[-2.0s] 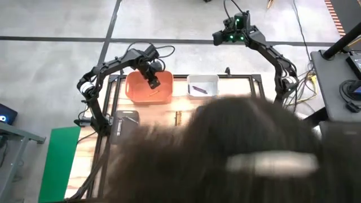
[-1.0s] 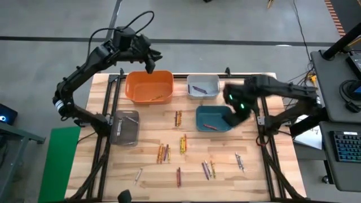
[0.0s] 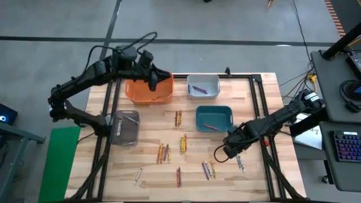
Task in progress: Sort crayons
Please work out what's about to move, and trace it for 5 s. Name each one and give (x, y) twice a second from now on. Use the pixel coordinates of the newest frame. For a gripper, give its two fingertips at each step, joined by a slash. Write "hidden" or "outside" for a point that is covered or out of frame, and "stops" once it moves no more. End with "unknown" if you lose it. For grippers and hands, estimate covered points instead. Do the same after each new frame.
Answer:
white crayon: (238, 160) (238, 160) (238, 160) (233, 152) (219, 131) (205, 110) (192, 103) (180, 105) (175, 105) (168, 111) hidden
robot's left gripper: (169, 74)/(170, 76) (169, 93)/(171, 95) (168, 95)/(169, 97) (168, 94)/(170, 96) (168, 100)/(170, 102) (178, 113)/(178, 116) (177, 106)/(178, 111) (180, 107)/(181, 112) (180, 107)/(180, 109) (169, 112)/(169, 112) (125, 127)/(125, 127)
robot's right gripper: (238, 151)/(240, 149) (234, 152)/(238, 149) (233, 158)/(237, 155) (231, 158)/(234, 156) (226, 155)/(226, 155) (204, 114)/(204, 114) (188, 99)/(188, 99) (178, 98)/(178, 98) (175, 99)/(175, 99) (177, 97)/(177, 95) (177, 98)/(178, 96)

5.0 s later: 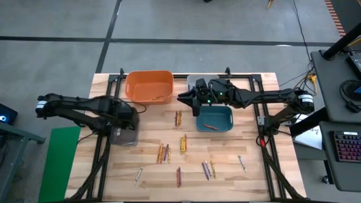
white crayon: (243, 164) (243, 164) (243, 164) (243, 164) (243, 164) (243, 164) (243, 164) (243, 164) (243, 164) (226, 143) (206, 117)
robot's left gripper: (125, 127)/(125, 127) (121, 131)/(122, 131) (121, 130)/(123, 131) (139, 113)/(141, 114) (158, 93)/(159, 95) (161, 96)/(162, 97) (163, 98)/(164, 99) (163, 98)/(164, 99) (164, 97)/(165, 98) (168, 98)/(169, 99) (175, 100)/(176, 102)
robot's right gripper: (177, 98)/(178, 96) (177, 99)/(178, 96) (177, 99)/(178, 96) (195, 118)/(197, 117) (226, 150)/(229, 148) (244, 161)/(248, 159) (244, 161)/(247, 159) (240, 161)/(243, 159) (239, 160)/(240, 160) (233, 157)/(233, 157) (205, 116)/(205, 116)

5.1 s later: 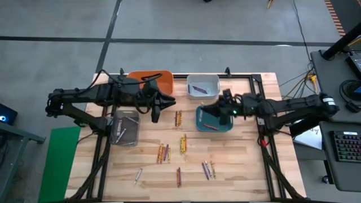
white crayon: (201, 112) (184, 104) (175, 103) (152, 115) (131, 127) (125, 132) (124, 132) stops
robot's left gripper: (175, 100)/(176, 102) (181, 104)/(182, 108) (180, 105)/(181, 106) (165, 108)/(165, 108) (132, 127)/(132, 127) (127, 130)/(127, 130) (125, 130)/(126, 130) (126, 129)/(127, 130) (125, 129)/(128, 130) (128, 127)/(135, 130) (157, 118)/(162, 119)
robot's right gripper: (201, 108)/(201, 108) (179, 102)/(179, 102) (175, 100)/(175, 100) (178, 96)/(179, 93) (180, 95)/(181, 92) (180, 96)/(181, 94) (180, 96)/(181, 94) (181, 97)/(182, 94) (181, 98)/(183, 95) (182, 98)/(183, 95) (189, 98)/(190, 96)

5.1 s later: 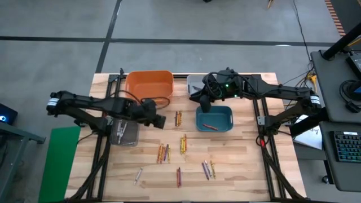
red crayon: (159, 155) (159, 155) (159, 155) (159, 155) (159, 155) (158, 155) (158, 155) (156, 154) (154, 153) (152, 151) (165, 121)
robot's left gripper: (159, 121)/(164, 123) (157, 145)/(162, 147) (156, 147)/(161, 150) (155, 146)/(160, 149) (154, 146)/(159, 149) (156, 149)/(160, 152) (155, 149)/(159, 152) (152, 151)/(157, 154) (154, 151)/(155, 152) (155, 151)/(155, 151) (171, 117)/(171, 117)
robot's right gripper: (190, 99)/(191, 97) (189, 105)/(190, 102) (192, 108)/(193, 106) (192, 108)/(193, 106) (192, 108)/(193, 106) (192, 108)/(193, 106) (192, 108)/(193, 106) (192, 108)/(193, 106) (190, 109)/(192, 107) (191, 110)/(192, 108) (195, 114)/(195, 111)

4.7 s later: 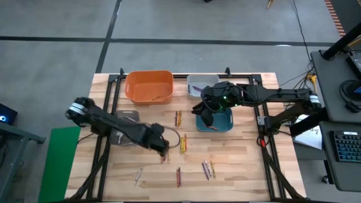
red crayon: (151, 144) (174, 105) (179, 101) (185, 97) (188, 97) hidden hidden hidden (213, 116) stops
robot's left gripper: (157, 141)/(157, 141) (176, 103)/(176, 103) (180, 98)/(180, 98) (187, 94)/(187, 94) (184, 92)/(185, 94) (163, 70)/(164, 73) (160, 68)/(162, 72) (158, 69)/(160, 73) (157, 70)/(159, 73) (159, 75)/(161, 78) (173, 102)/(176, 104)
robot's right gripper: (192, 112)/(193, 109) (190, 114)/(190, 111) (183, 103)/(183, 98) (183, 100)/(184, 96) (184, 98)/(184, 97) (206, 115)/(206, 115) (216, 120)/(216, 120) (214, 115)/(214, 115) (217, 117)/(217, 116) (216, 116)/(217, 114) (216, 106)/(217, 104)

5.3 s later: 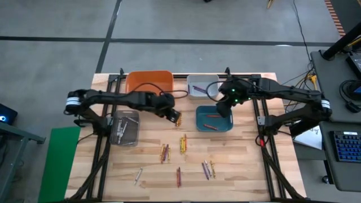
purple crayon: (176, 118) (176, 118) (176, 118) (176, 118) hidden hidden hidden (179, 99) (181, 90) (182, 85) (183, 85)
robot's left gripper: (171, 113)/(174, 115) (172, 119)/(175, 120) (174, 117)/(177, 118) (174, 116)/(177, 118) (173, 118)/(176, 120) (170, 120)/(171, 120) (169, 119)/(169, 119) (178, 95)/(178, 95) (181, 92)/(181, 92) (182, 86)/(182, 86) (182, 85)/(182, 86)
robot's right gripper: (217, 105)/(218, 103) (215, 106)/(216, 104) (215, 106)/(216, 104) (215, 106)/(216, 104) (215, 106)/(216, 104) (215, 106)/(216, 104) (214, 105)/(215, 103) (199, 93)/(200, 91) (189, 82)/(189, 79) (182, 85)/(182, 80) (180, 81)/(180, 81)

